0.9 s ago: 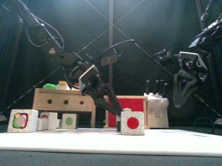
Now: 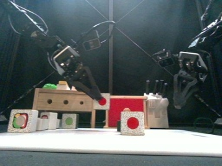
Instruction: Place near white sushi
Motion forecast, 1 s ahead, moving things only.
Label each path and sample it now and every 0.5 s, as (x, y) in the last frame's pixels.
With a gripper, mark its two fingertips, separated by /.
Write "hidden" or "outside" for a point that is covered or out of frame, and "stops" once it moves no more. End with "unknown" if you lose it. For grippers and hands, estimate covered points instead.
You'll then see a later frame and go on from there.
white sushi piece with red center: (102, 102) (78, 109) (68, 114)
left gripper: (101, 99)/(102, 100) (76, 106)/(79, 107) (65, 111)/(69, 112)

